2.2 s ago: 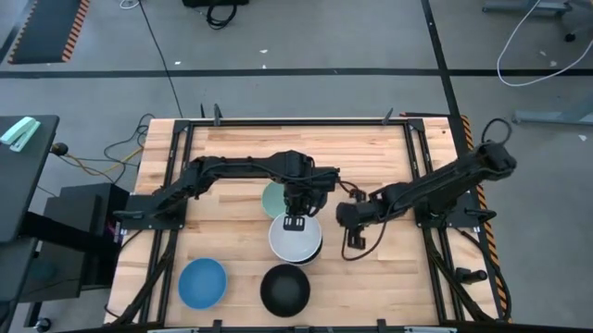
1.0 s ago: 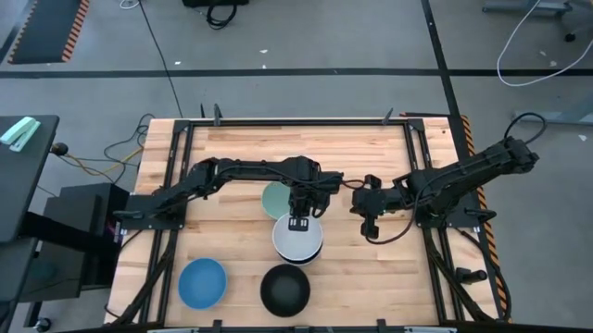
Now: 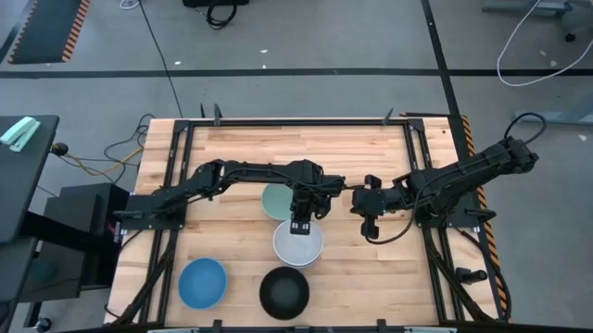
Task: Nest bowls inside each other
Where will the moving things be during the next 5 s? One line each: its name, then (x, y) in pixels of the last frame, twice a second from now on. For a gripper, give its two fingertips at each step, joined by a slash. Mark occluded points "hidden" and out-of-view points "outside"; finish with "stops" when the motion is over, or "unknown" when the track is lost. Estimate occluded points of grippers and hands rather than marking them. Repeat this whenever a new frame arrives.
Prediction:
white bowl: (297, 242) (299, 242) (299, 245) (301, 249) (301, 249) (300, 249) (300, 249) (300, 249) (300, 250) stops
robot's left gripper: (299, 226)/(299, 226) (301, 225)/(301, 227) (299, 227)/(299, 230) (301, 226)/(301, 232) (302, 221)/(302, 229) (303, 212)/(303, 217) (301, 223)/(301, 224) stops

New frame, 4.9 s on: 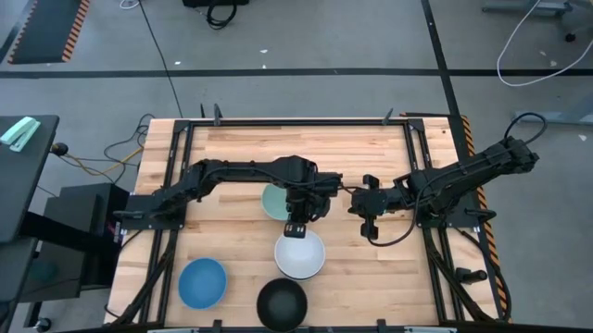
robot's left gripper: (301, 227)/(301, 227) (302, 231)/(302, 231) (303, 236)/(303, 236) (303, 226)/(303, 226) (304, 235)/(304, 235) (300, 238)/(300, 238) (299, 221)/(299, 222) (293, 200)/(293, 200) (288, 179)/(288, 180) (284, 163)/(284, 164) (284, 163)/(285, 164)
robot's right gripper: (349, 211)/(349, 211) (349, 211)/(349, 211) (349, 211)/(349, 211) (349, 211)/(349, 211) (349, 211)/(349, 211) (345, 218)/(345, 218) (338, 219)/(338, 219) (330, 225)/(330, 225) (322, 236)/(322, 236) (316, 245)/(316, 244) (314, 242)/(314, 242)

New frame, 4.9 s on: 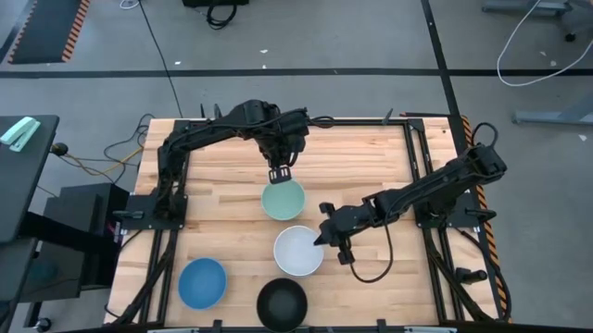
robot's left gripper: (284, 163)/(285, 164) (281, 160)/(282, 162) (280, 154)/(280, 155) (278, 156)/(278, 157) (267, 161)/(267, 163) (258, 162)/(258, 163) (251, 171)/(251, 172) (256, 182)/(256, 183) (258, 187)/(258, 189) stops
robot's right gripper: (315, 244)/(315, 244) (310, 213)/(310, 212) (312, 191)/(313, 188) (307, 190)/(308, 187) (299, 187)/(300, 184) (300, 188)/(301, 185) (299, 191)/(300, 188) (297, 193)/(298, 190) stops

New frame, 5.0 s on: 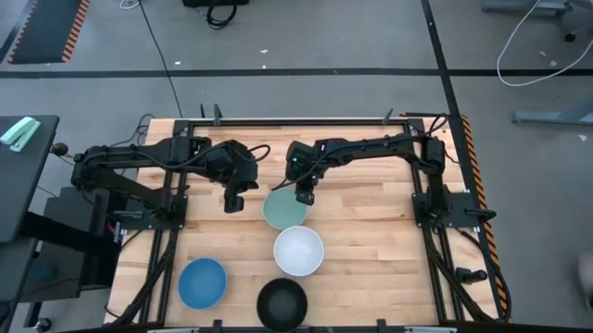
mint green bowl: (284, 208) (286, 210) (287, 208) (288, 206) (291, 203) (299, 203) (303, 205) (304, 203) (303, 204) (302, 229) (311, 261)
robot's right gripper: (296, 194)/(296, 191) (297, 193)/(297, 190) (298, 192)/(298, 189) (299, 191)/(299, 188) (300, 186)/(301, 183) (306, 191)/(307, 188) (305, 191)/(305, 190) (302, 188)/(302, 187) (301, 182)/(301, 181) (299, 211)/(299, 210) (304, 237)/(304, 236)

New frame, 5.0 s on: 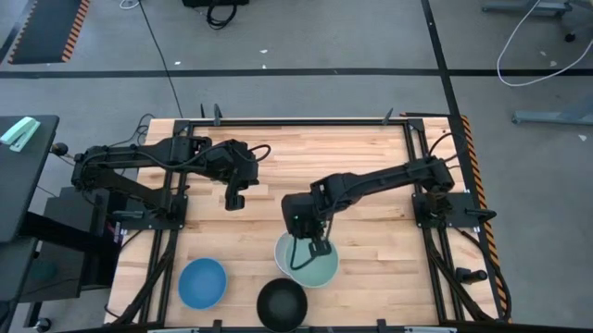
white bowl: (299, 253) (301, 253) (302, 253) (305, 252) (306, 253) (301, 236) (298, 217) (299, 213) (301, 216) stops
dark bowl with white rim: hidden hidden hidden hidden hidden (301, 238) (298, 219) (299, 215) (301, 218) stops
mint green bowl: (311, 261) (306, 250) (307, 253) (306, 249) (307, 250) (301, 232) (298, 215) (300, 210) (302, 213) stops
robot's right gripper: (304, 237)/(304, 236) (299, 228)/(299, 227) (301, 231)/(301, 231) (301, 227)/(301, 227) (301, 227)/(301, 227) (299, 210)/(299, 210) (298, 193)/(298, 193) (300, 192)/(300, 191) (301, 196)/(301, 195) (300, 198)/(301, 193) (302, 195)/(302, 190)

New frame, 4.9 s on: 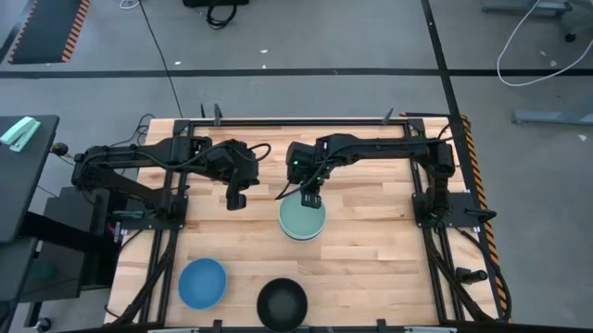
robot's left gripper: (259, 183)/(259, 184) (241, 201)/(241, 202) (223, 237)/(223, 238) (212, 255)/(213, 256) (207, 263)/(208, 265) (203, 257)/(204, 259) (199, 262)/(201, 266) (197, 261)/(200, 266) (196, 259)/(198, 263) (195, 256)/(198, 260) (192, 258)/(194, 261)
robot's right gripper: (302, 195)/(302, 190) (311, 195)/(311, 189) (325, 211)/(325, 204) (332, 231)/(332, 224) (335, 241)/(335, 234) stops

